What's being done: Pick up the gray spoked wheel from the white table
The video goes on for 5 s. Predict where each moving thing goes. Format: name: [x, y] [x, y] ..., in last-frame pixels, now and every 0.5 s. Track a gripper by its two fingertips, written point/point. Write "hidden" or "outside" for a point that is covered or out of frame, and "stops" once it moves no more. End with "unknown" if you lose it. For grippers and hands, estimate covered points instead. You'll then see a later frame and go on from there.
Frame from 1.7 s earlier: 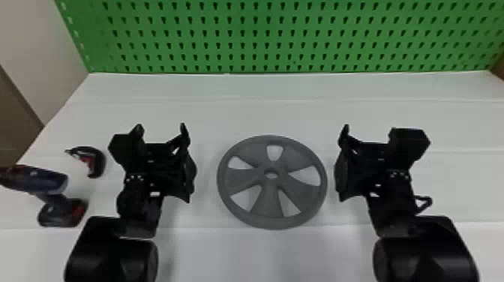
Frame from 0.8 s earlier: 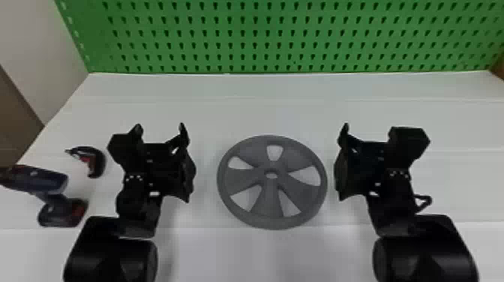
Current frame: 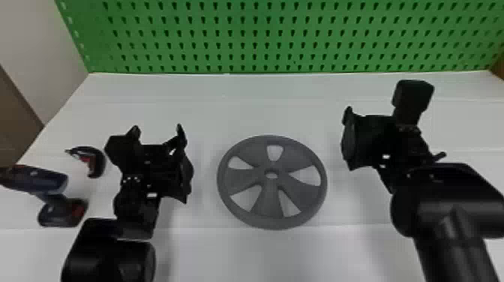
robot's left gripper: [144, 128]/[183, 127] [143, 129]/[181, 128] [142, 129]/[181, 128] [146, 127]/[185, 128] [150, 126]/[188, 128] [153, 125]/[191, 128] stops
robot's right gripper: [351, 110]/[393, 113] [353, 111]/[394, 111] [354, 125]/[394, 124] [356, 129]/[395, 129] [351, 143]/[389, 142] [352, 154]/[389, 152] [352, 164]/[389, 162] [348, 165]/[384, 162] [331, 169]/[365, 163] [320, 174]/[353, 166] [319, 172]/[352, 163]

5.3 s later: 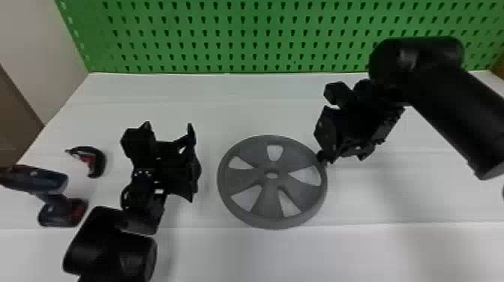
robot's right gripper: [323, 169]/[356, 160] [325, 165]/[359, 155] [312, 156]/[347, 147] [302, 157]/[339, 154] [305, 164]/[342, 162] [305, 168]/[342, 166] [301, 173]/[337, 171] [299, 180]/[335, 176] [302, 179]/[337, 176] [308, 182]/[324, 180] [318, 182]/[321, 181]

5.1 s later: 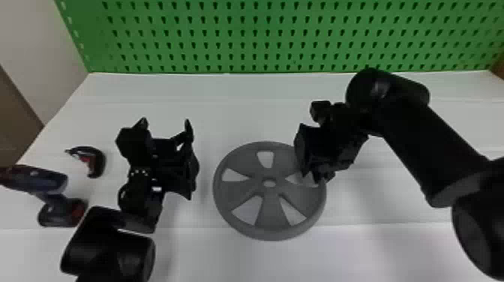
gray spoked wheel: [269, 190] [269, 189] [272, 184] [282, 151] [285, 139] [288, 124] [291, 104] [294, 92] [298, 93] [302, 95] [308, 100]
robot's left gripper: [152, 121]/[191, 123] [152, 120]/[191, 122] [151, 121]/[190, 123] [150, 123]/[189, 125] [150, 123]/[188, 125] [148, 124]/[187, 126] [143, 121]/[182, 122] [140, 119]/[180, 119] stops
robot's right gripper: [318, 182]/[321, 182] [317, 181]/[321, 181] [320, 177]/[324, 177] [333, 147]/[336, 147] [334, 139]/[338, 139] [342, 131]/[345, 132] [343, 106]/[347, 107] [346, 96]/[350, 97] [351, 92]/[356, 93] [359, 98]/[364, 99] [372, 109]/[376, 109]

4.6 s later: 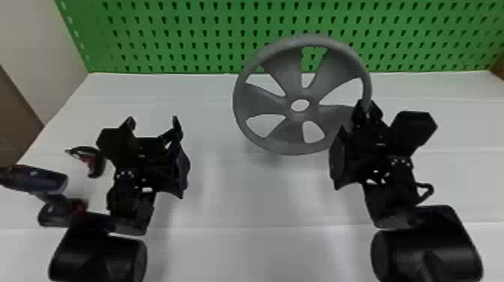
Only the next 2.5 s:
gray spoked wheel: [302, 95] [310, 101] [315, 104] stops
robot's right gripper: [362, 101]/[366, 101] [373, 110]/[378, 110] stops

